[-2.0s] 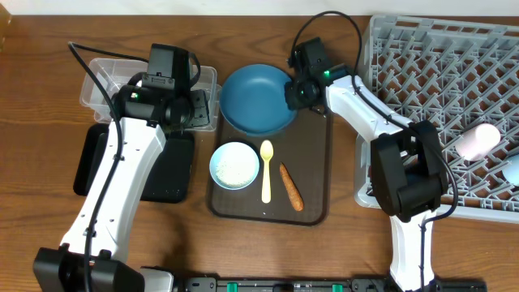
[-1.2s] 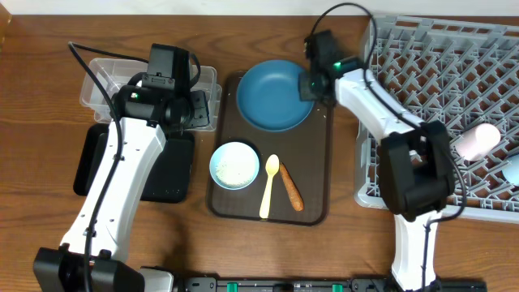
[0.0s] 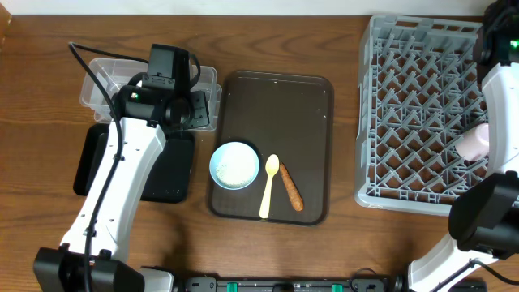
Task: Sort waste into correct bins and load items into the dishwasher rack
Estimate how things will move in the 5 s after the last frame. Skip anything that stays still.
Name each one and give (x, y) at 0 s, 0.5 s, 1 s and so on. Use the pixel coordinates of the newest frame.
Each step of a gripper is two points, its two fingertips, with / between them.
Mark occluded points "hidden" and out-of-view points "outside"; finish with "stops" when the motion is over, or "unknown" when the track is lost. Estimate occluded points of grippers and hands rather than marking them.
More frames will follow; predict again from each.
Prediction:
robot's left gripper: (184, 113)/(202, 111) (184, 113)/(202, 111) (184, 113)/(202, 111) (184, 113)/(202, 111) (184, 113)/(202, 111) (184, 113)/(202, 111) (184, 114)/(202, 112) (184, 115)/(202, 112) (183, 115)/(204, 112) (186, 120)/(207, 117) (232, 150)/(253, 152)
robot's right gripper: outside outside outside outside outside outside (497, 65)/outside (457, 54)/(493, 44) (345, 99)/(365, 85) (303, 134)/(323, 121) (320, 121)/(346, 111)

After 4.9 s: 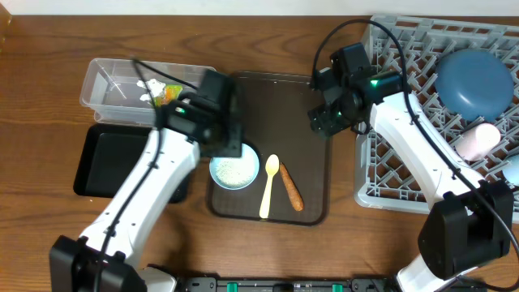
carrot: (291, 187) (291, 187) (291, 187) (291, 187) (292, 187) (287, 185) hidden (149, 153) (133, 162) (121, 173) (117, 180)
robot's left gripper: (221, 146)/(242, 147) (265, 166)/(289, 164) (283, 187)/(307, 177) (285, 196)/(307, 186) (290, 194)/(301, 190) (290, 190)/(296, 188) (266, 162)/(273, 161) (171, 149)/(179, 147) (125, 167)/(130, 161) (120, 176)/(123, 171) (117, 186)/(124, 175)
robot's right gripper: (315, 126)/(339, 114) (353, 93)/(385, 88) (367, 94)/(399, 92) (367, 96)/(399, 94) (367, 97)/(399, 94) (368, 97)/(400, 94) (374, 96)/(407, 95) (370, 98)/(401, 97) (337, 104)/(367, 101) (313, 130)/(342, 126) (286, 150)/(323, 143)

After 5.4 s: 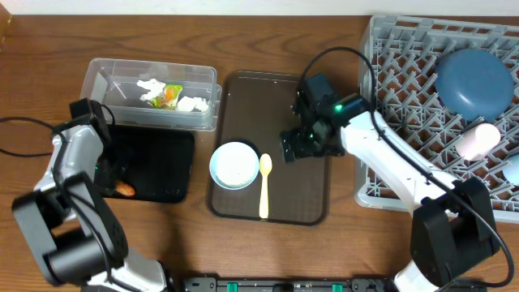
yellow spoon: (264, 185) (264, 185) (264, 185) (276, 184) (294, 180) (301, 171) (316, 137) (366, 133) (378, 137) stops
robot's left gripper: (111, 187)/(126, 167) (99, 176)/(115, 153) (99, 177)/(115, 154) (99, 178)/(115, 154) (99, 178)/(115, 154) (99, 178)/(115, 154) (99, 178)/(115, 154) (99, 178)/(115, 154) (99, 178)/(115, 154) (99, 178)/(116, 154) (138, 146)/(164, 132)
robot's right gripper: (283, 155)/(317, 150) (267, 180)/(299, 166) (262, 188)/(292, 176) (276, 185)/(297, 177) (293, 178)/(300, 176) (299, 175)/(301, 175) (311, 139)/(313, 139) (372, 125)/(373, 126) (381, 142)/(384, 142) (375, 148)/(383, 148) (374, 116)/(397, 117)

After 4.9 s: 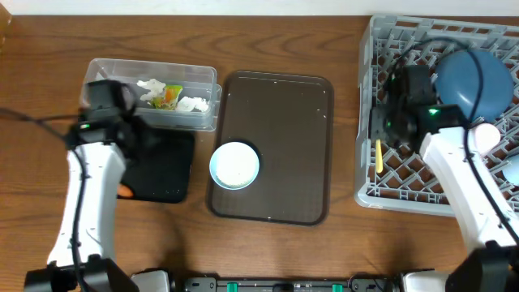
light blue bowl: (234, 165) (234, 165) (234, 165) (234, 165) (235, 165) (237, 165) (234, 162) (208, 148) (167, 146) (154, 148) (156, 145)
white rice: (234, 169) (234, 169) (234, 169) (234, 169) (235, 169) (237, 168) hidden (208, 152) (165, 149) (148, 157) (152, 166)
robot's left gripper: (122, 155)/(146, 137) (204, 140)/(233, 136) (240, 157)/(266, 158) (249, 161)/(267, 162) (255, 162)/(265, 162) (258, 163)/(261, 163) (256, 165)/(257, 165) (229, 139)/(230, 139) (181, 128)/(182, 127) (162, 133)/(163, 133) (163, 137)/(163, 137)

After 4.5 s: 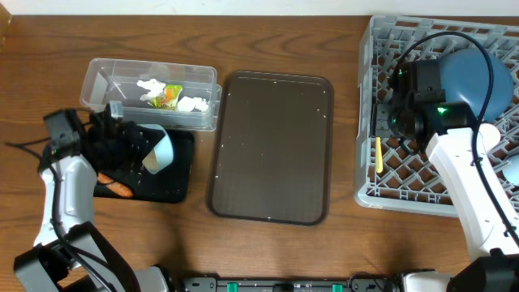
light blue bowl: (154, 148) (156, 145) (155, 143) (153, 142) (149, 139) (144, 137) (144, 136) (143, 134) (143, 133) (173, 127) (202, 121)
white rice: (148, 157) (152, 166) (154, 170) (154, 170) (153, 169) (153, 167) stops
robot's left gripper: (162, 133)/(163, 133) (163, 137)/(163, 137) (158, 136)/(158, 136) (156, 135)/(156, 135) (150, 131)/(150, 131) (146, 130)/(146, 130) (145, 128)/(145, 128) (143, 126)/(143, 126) (145, 125)/(145, 125) (169, 114)/(169, 114) (235, 108)/(235, 108)

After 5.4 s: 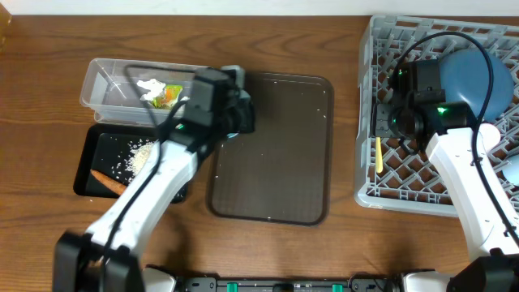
light blue bowl: (226, 116) (267, 130) (272, 132) (272, 132) (272, 132) (278, 132) (317, 123) (376, 108) (434, 94) (450, 89) (437, 88)
robot's left gripper: (254, 107)/(255, 107) (287, 131)/(288, 132) (284, 132)/(295, 135) (213, 127)/(236, 127) (172, 141)/(195, 137) (172, 141)/(195, 137) (171, 140)/(195, 136) stops
robot's right gripper: (374, 120)/(400, 121) (374, 120)/(401, 121) (372, 117)/(402, 119) (337, 98)/(366, 96) (289, 125)/(308, 121) (300, 127)/(300, 127) (324, 110)/(324, 110) (443, 45)/(443, 45) (482, 74)/(482, 74) (465, 88)/(465, 88) (450, 90)/(450, 90)

